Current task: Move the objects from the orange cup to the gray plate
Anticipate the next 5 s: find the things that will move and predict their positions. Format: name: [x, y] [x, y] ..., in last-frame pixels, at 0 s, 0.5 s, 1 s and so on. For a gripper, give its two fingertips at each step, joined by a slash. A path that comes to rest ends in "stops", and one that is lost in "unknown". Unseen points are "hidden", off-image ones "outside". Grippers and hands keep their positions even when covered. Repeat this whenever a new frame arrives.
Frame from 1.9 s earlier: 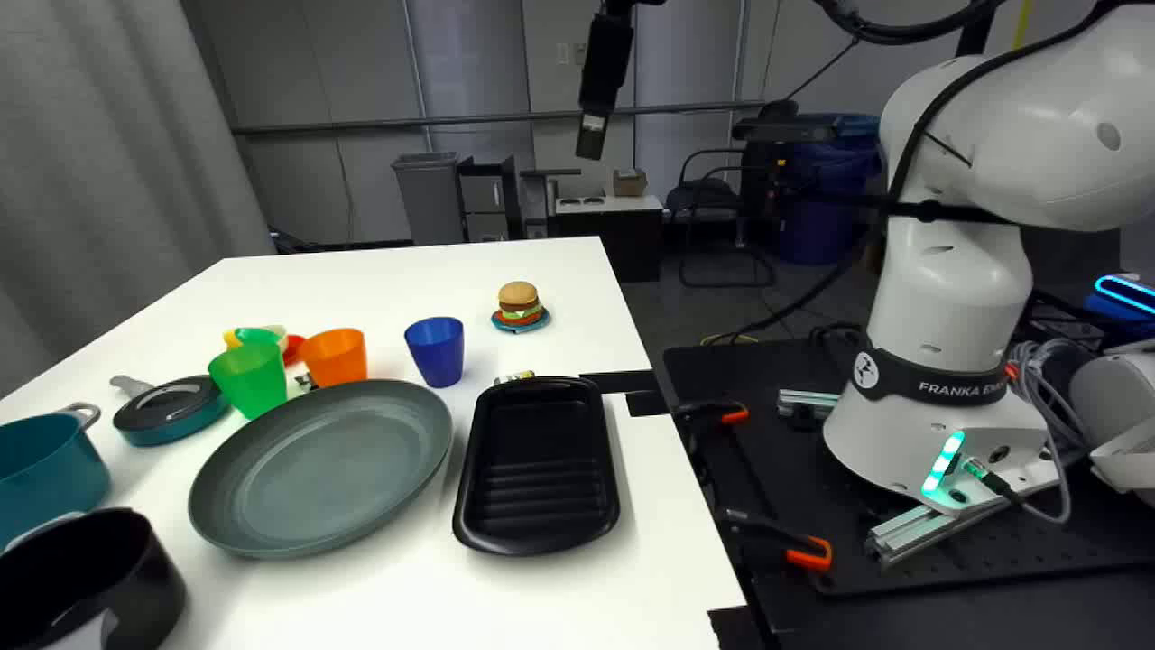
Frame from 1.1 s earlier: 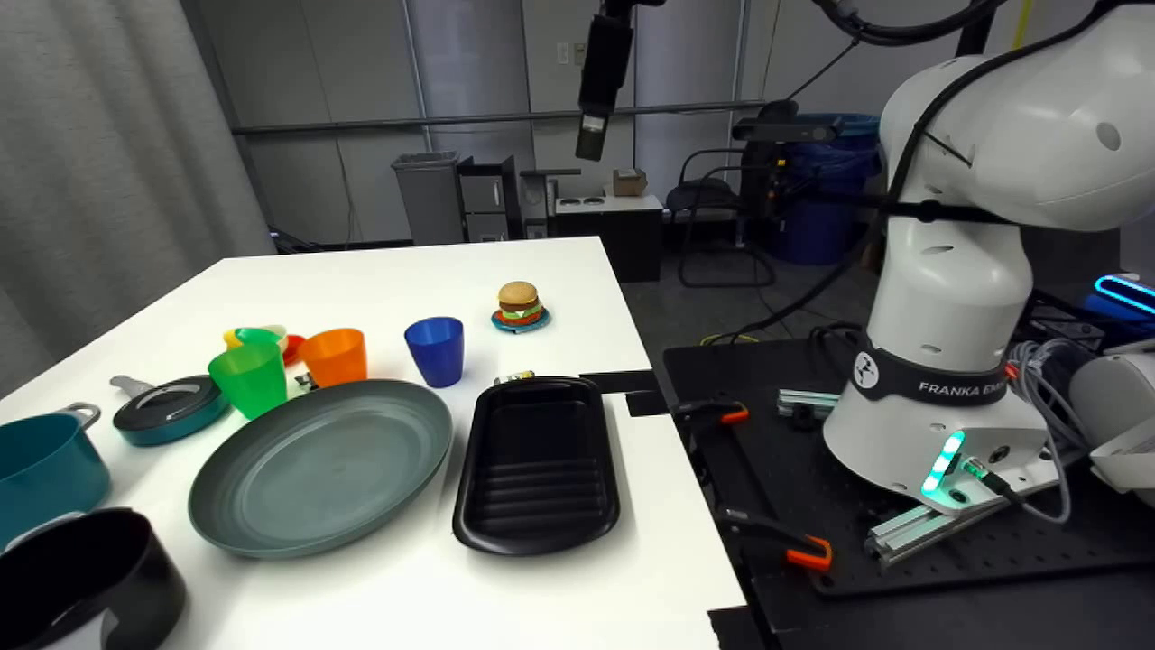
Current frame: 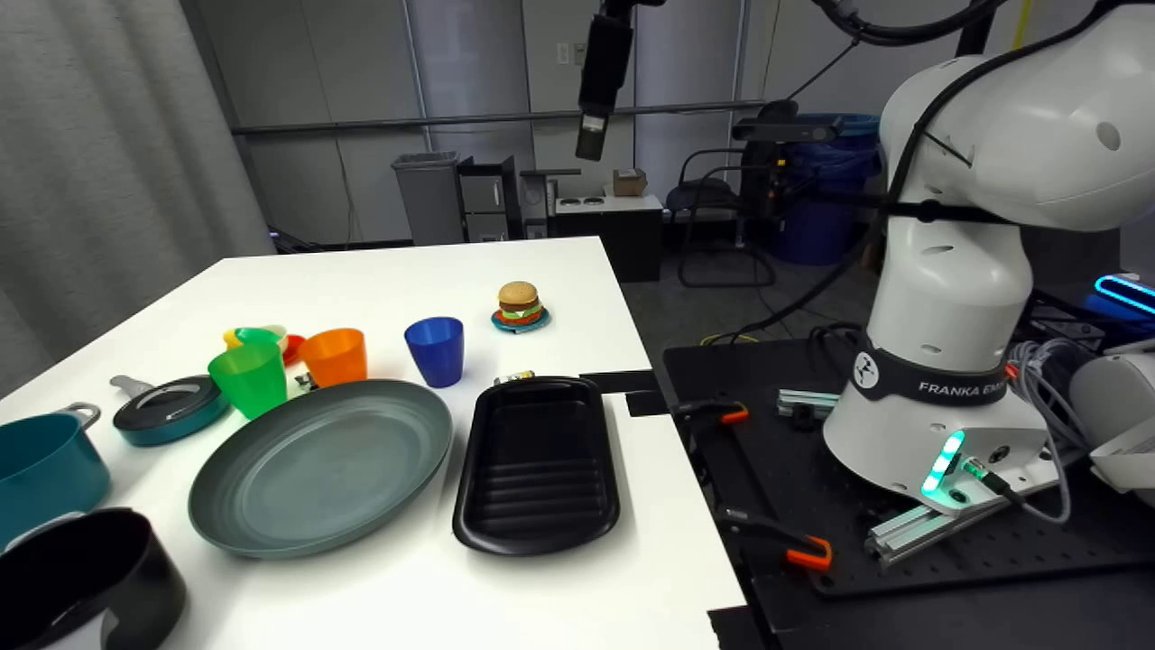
gripper: [597, 128]/[589, 155] [597, 128]/[589, 156] [600, 133]/[594, 161] [554, 179]/[539, 218] [504, 232]/[477, 286] [503, 231]/[476, 285] [515, 250]/[483, 308] [492, 247]/[450, 289] [448, 259]/[399, 295] [417, 278]/[365, 312] [410, 285]/[358, 319]

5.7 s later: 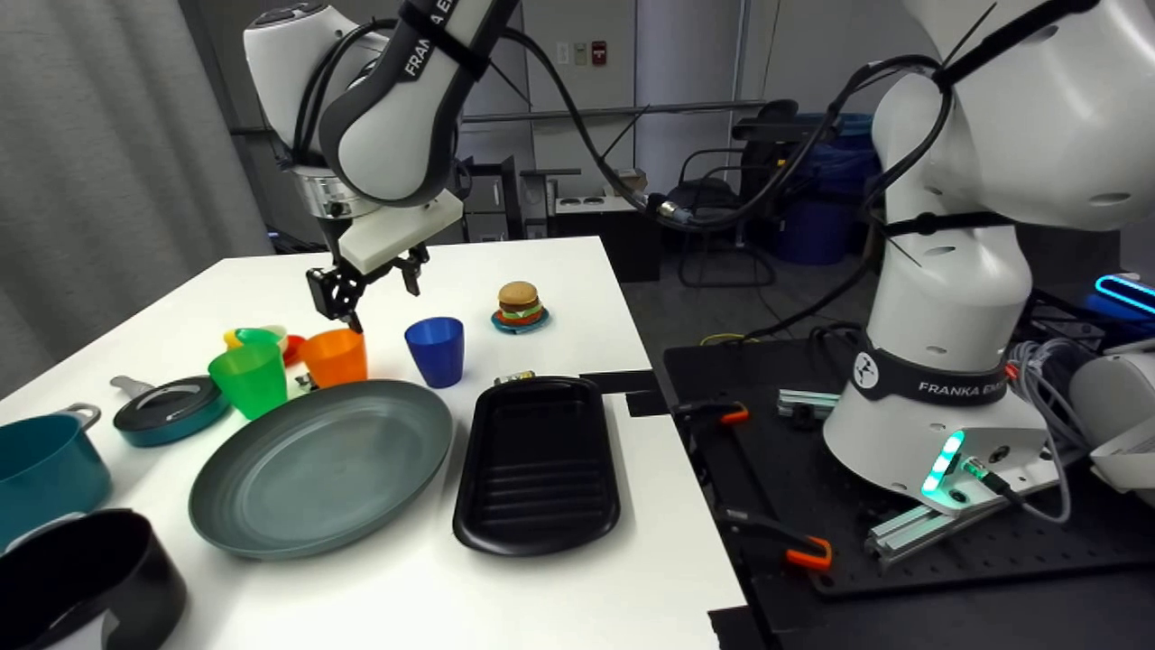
orange cup: [334, 359] [334, 359] [334, 359] [333, 359] [328, 359] [323, 353] [301, 314] [283, 303] [279, 304] [304, 312] [302, 309]
gripper: [412, 292]/[360, 327] [396, 293]/[341, 325] [395, 315]/[340, 347] [379, 339]/[346, 359] [356, 343]/[351, 346] [352, 332]/[348, 335] [327, 290]/[323, 293] [308, 273]/[304, 277] [291, 270]/[288, 275] [318, 282]/[317, 288] [306, 277]/[306, 283]

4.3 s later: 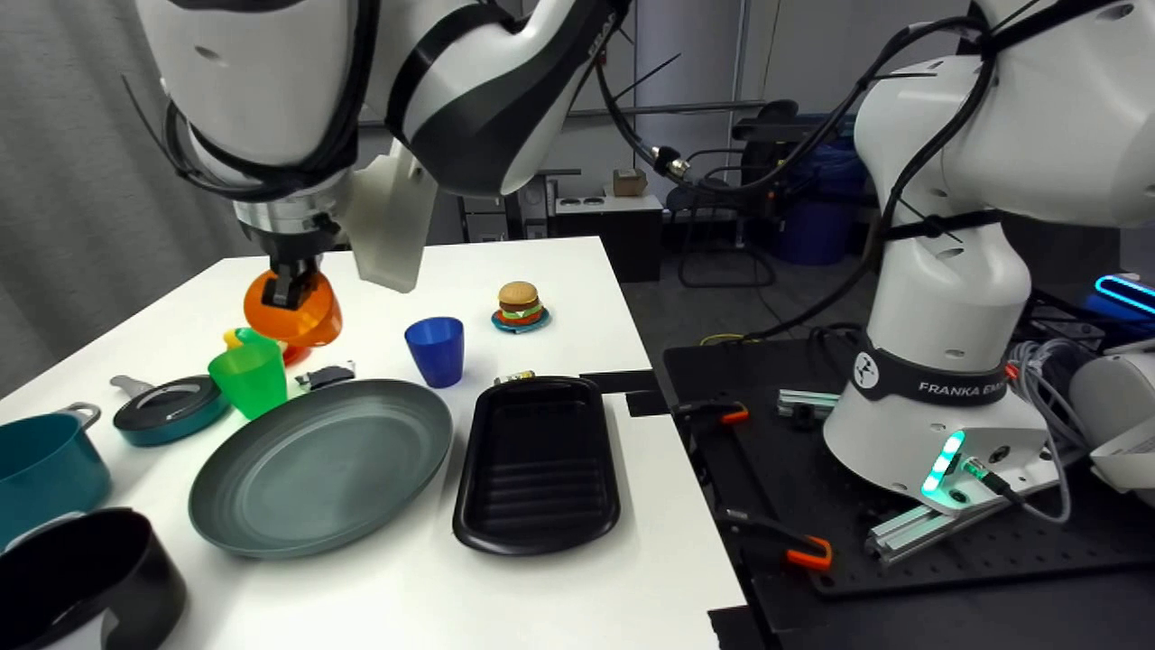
orange cup: [292, 309] [309, 313] [284, 298] [255, 279] [244, 270] [244, 262] [244, 254] [239, 241] [239, 229] [251, 225] [258, 222]
yellow toy fry: hidden hidden hidden hidden [269, 298] hidden hidden hidden [319, 474] [303, 510] [294, 531]
yellow toy fry: hidden hidden hidden hidden hidden hidden hidden hidden [310, 446] [300, 478] [294, 497]
yellow toy fry: hidden hidden hidden hidden hidden hidden hidden hidden [275, 311] [294, 389] [305, 435]
gripper: [308, 277]/[306, 282] [318, 282]/[318, 288] [276, 256]/[278, 262] [238, 229]/[241, 236] [237, 228]/[239, 235] [244, 230]/[246, 237] [238, 210]/[241, 217] [222, 186]/[225, 193] [224, 176]/[227, 183] [224, 165]/[228, 172] [237, 162]/[241, 169]

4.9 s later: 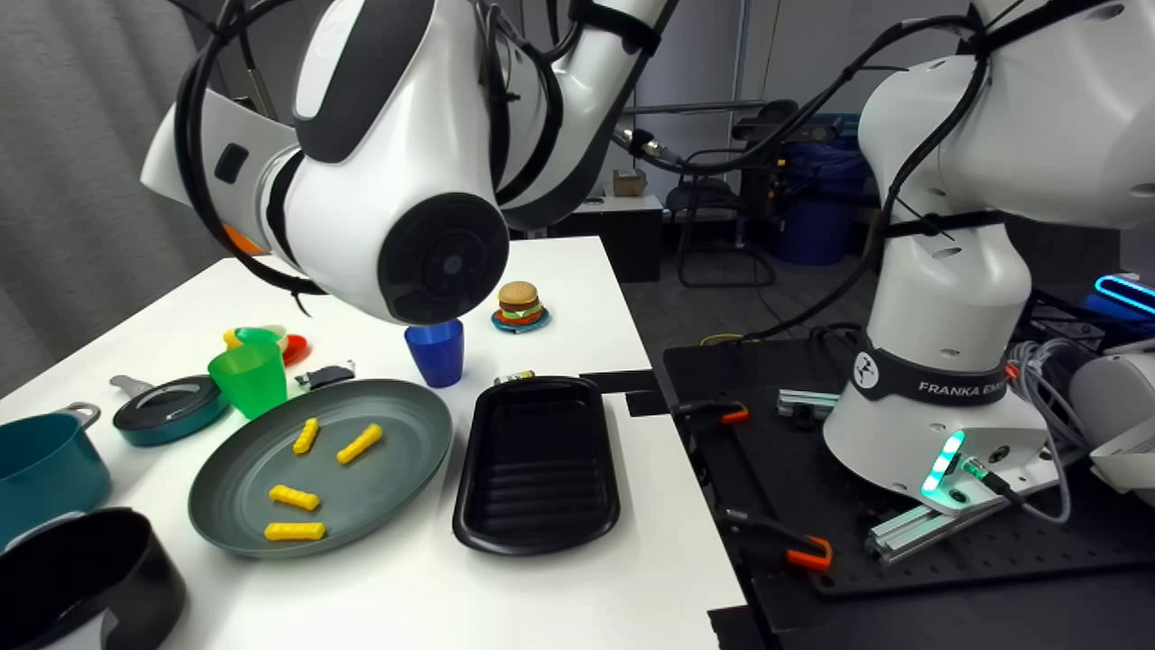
orange cup: [258, 222] hidden hidden [375, 291] [375, 306] [326, 282] [279, 178] [311, 238] [350, 285] [367, 324] [371, 342]
gripper: [233, 164]/[236, 171] [271, 172]/[274, 179] [348, 218]/[349, 224] [389, 247]/[387, 253] [405, 268]/[402, 274] [365, 252]/[361, 256] [302, 140]/[297, 143] [330, 220]/[325, 222] [376, 263]/[372, 266] [394, 303]/[390, 306] [403, 330]/[398, 332]

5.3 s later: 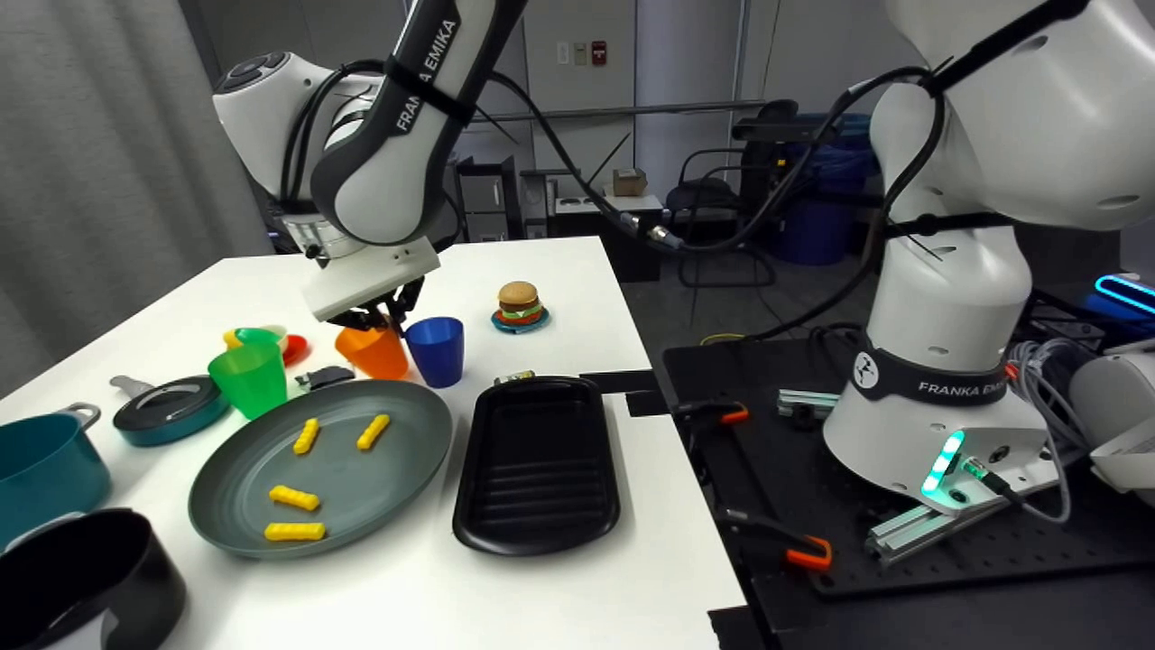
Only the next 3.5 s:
gripper: [401, 333]/[396, 335] [403, 337]/[390, 344] [417, 332]/[370, 356] [405, 313]/[346, 342] [378, 291]/[314, 320] [342, 266]/[273, 299] [317, 252]/[245, 293] [311, 251]/[241, 296]

